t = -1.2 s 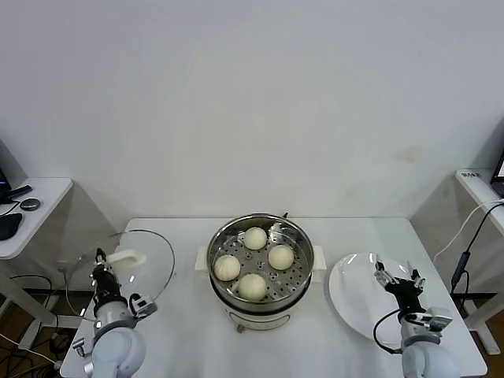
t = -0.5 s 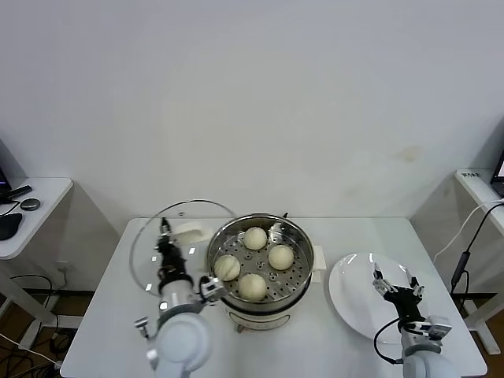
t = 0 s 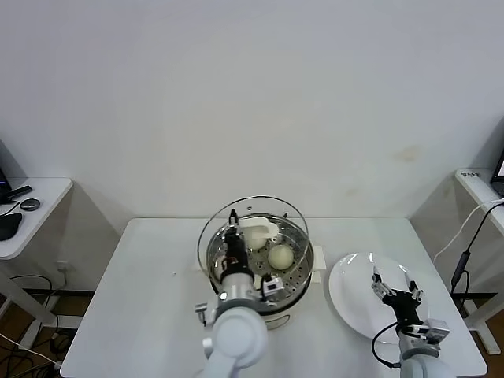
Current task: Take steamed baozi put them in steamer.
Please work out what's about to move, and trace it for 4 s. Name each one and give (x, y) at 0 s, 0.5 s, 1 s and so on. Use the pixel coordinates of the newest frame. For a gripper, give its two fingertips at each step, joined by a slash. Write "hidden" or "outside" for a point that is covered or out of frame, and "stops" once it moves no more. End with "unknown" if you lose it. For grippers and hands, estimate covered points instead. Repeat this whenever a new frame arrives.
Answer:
glass lid with white handle: (253, 243) (263, 252) (261, 256) stops
robot's left gripper: (232, 209)/(233, 212) (250, 215)/(251, 218) (251, 220)/(251, 223) (249, 223)/(250, 226) (252, 226)/(253, 233) (242, 229)/(254, 253) (200, 234)/(227, 257) (145, 274)/(180, 282) (136, 309)/(172, 312)
robot's right gripper: (408, 275)/(379, 267) (408, 273)/(379, 265) (405, 273)/(376, 265) (403, 272)/(374, 265) (405, 273)/(376, 265) (402, 272)/(373, 265) (391, 274)/(361, 273) (383, 291)/(353, 290) (382, 301)/(351, 301)

